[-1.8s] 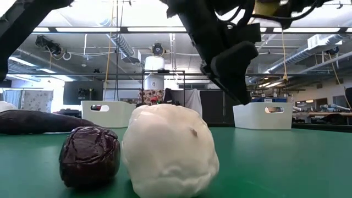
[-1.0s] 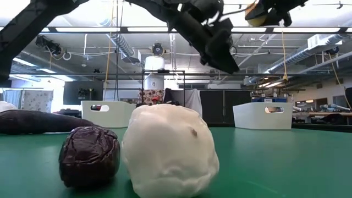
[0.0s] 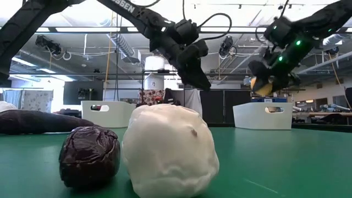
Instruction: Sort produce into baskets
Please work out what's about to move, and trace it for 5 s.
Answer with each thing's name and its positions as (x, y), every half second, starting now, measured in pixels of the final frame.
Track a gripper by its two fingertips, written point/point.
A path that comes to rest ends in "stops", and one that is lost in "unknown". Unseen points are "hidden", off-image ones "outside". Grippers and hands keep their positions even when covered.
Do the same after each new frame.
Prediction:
yellow-orange fruit: (262, 86) (265, 95) (269, 105) (272, 112) stops
robot's left gripper: (209, 90)/(210, 87) (204, 92)/(205, 90) (194, 78)/(194, 75) (175, 61)/(174, 56) (148, 58)/(146, 51) (147, 59)/(144, 51) (162, 75)/(161, 68) (175, 83)/(177, 76) (162, 92)/(165, 88) (153, 101)/(156, 99) (153, 101)/(156, 99)
robot's right gripper: (253, 92)/(265, 95) (247, 100)/(261, 103) (240, 64)/(250, 74) (242, 7)/(241, 25) outside (216, 8)/(210, 26) (206, 63)/(209, 72) (206, 91)/(212, 97) (189, 104)/(194, 105) (183, 114)/(181, 111) (183, 119)/(177, 116)

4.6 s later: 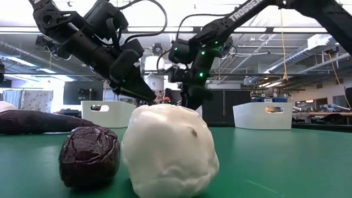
small dark produce: hidden hidden hidden hidden hidden hidden hidden (133, 83) (119, 87) hidden hidden
robot's left gripper: (153, 101)/(156, 99) (153, 100)/(156, 99) (160, 91)/(166, 87) (176, 109)/(184, 107) (175, 121)/(183, 120) (174, 131)/(180, 131) (162, 111)/(165, 111) (133, 82)/(136, 82) (120, 100)/(123, 100) (117, 109)/(122, 110) (113, 87)/(118, 86)
robot's right gripper: (184, 119)/(181, 116) (184, 120)/(179, 117) (192, 87)/(190, 88) (207, 62)/(209, 64) (219, 54)/(220, 58) (217, 48)/(218, 52) (217, 46)/(217, 50) (214, 37)/(215, 42) (215, 37)/(215, 42) (215, 48)/(216, 53) (207, 49)/(208, 54)

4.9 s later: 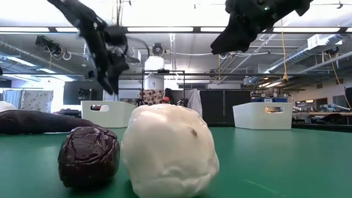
long dark eggplant: (44, 122) (44, 122) (44, 122) (49, 121) (58, 118) (88, 101) (123, 80) hidden hidden hidden hidden
robot's left gripper: (113, 94)/(118, 94) (102, 81)/(105, 78) (84, 92)/(83, 88) (74, 121)/(72, 119) (77, 128)/(76, 129) (121, 97)/(122, 97) (127, 84)/(131, 83) (118, 110)/(124, 110) (121, 101)/(128, 101) (140, 74)/(138, 68) (143, 93)/(135, 90)
robot's right gripper: (211, 48)/(212, 53) (189, 60)/(192, 64) (185, 80)/(188, 82) (183, 80)/(186, 83) (184, 81)/(187, 84) (183, 79)/(186, 83) (188, 87)/(190, 90) (192, 92)/(194, 95) (190, 90)/(193, 93) (190, 90)/(192, 92) (194, 63)/(198, 67)

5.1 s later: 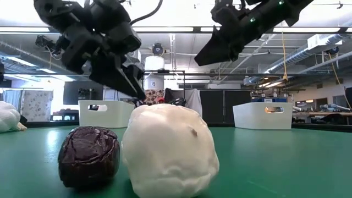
slim purple vegetable: hidden hidden hidden hidden hidden hidden hidden hidden hidden (334, 125) (272, 93)
robot's left gripper: (145, 100)/(135, 97) (149, 139)/(139, 140) (152, 120)/(149, 119) (133, 85)/(135, 83) (105, 93)/(110, 93) (111, 94)/(117, 92) (142, 53)/(138, 45) (153, 49)/(143, 38) (171, 60)/(159, 51) (175, 61)/(165, 52) (180, 47)/(172, 38)
robot's right gripper: (195, 61)/(198, 65) (195, 63)/(198, 66) (195, 63)/(198, 66) (196, 64)/(199, 67) (197, 65)/(199, 68) (200, 68)/(202, 73) (279, 98)/(280, 103) outside outside (349, 126)/(349, 126) (200, 57)/(200, 58)

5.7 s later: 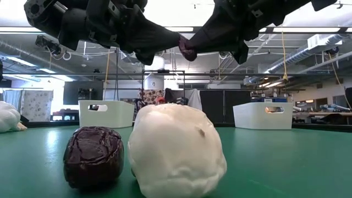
slim purple vegetable: (186, 48) (172, 64) (130, 83) hidden hidden hidden hidden hidden hidden hidden hidden
wrinkled dark purple vegetable: (93, 157) (93, 157) (93, 157) (93, 157) (93, 157) (93, 157) (93, 157) (93, 157) (115, 156) (153, 109) (146, 80)
lumpy white vegetable: (177, 151) (177, 151) (177, 151) (177, 151) (177, 151) (177, 151) (177, 151) (177, 151) (182, 151) (184, 151) (185, 151)
robot's left gripper: (181, 41)/(180, 38) (169, 58)/(170, 58) (130, 77)/(130, 77) (112, 87)/(119, 88) (141, 76)/(144, 74) (127, 52)/(107, 42) (98, 83)/(42, 72) (123, 119)/(32, 122) (109, 158)/(68, 164) (155, 115)/(148, 112) (148, 61)/(149, 61)
robot's right gripper: (188, 49)/(189, 51) (204, 76)/(211, 81) (215, 87)/(222, 90) (216, 87)/(223, 91) (225, 75)/(229, 84) (234, 40)/(238, 55) (236, 40)/(241, 56) (236, 40)/(241, 55) (237, 40)/(242, 55) (242, 41)/(246, 58) (226, 66)/(229, 72)

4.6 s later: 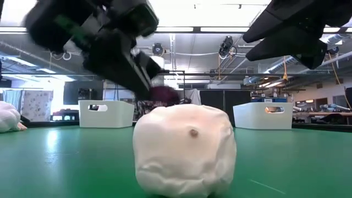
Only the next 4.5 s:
wrinkled dark purple vegetable: (162, 97) (142, 75) (124, 82) hidden hidden hidden hidden hidden hidden hidden
robot's left gripper: (153, 100)/(149, 97) (143, 62)/(143, 62) (116, 86)/(118, 86) (112, 98)/(115, 99) (114, 90)/(117, 92) (118, 67)/(119, 65) (69, 79)/(69, 77) (90, 76)/(92, 75) (116, 86)/(117, 87) (136, 85)/(137, 86)
robot's right gripper: (245, 44)/(248, 60) (218, 71)/(221, 74) (199, 94)/(204, 94) (197, 97)/(205, 98) (192, 96)/(200, 97) (180, 95)/(186, 97) (164, 86)/(170, 91) (165, 111)/(174, 109) (183, 122)/(191, 122) (185, 128)/(188, 128)

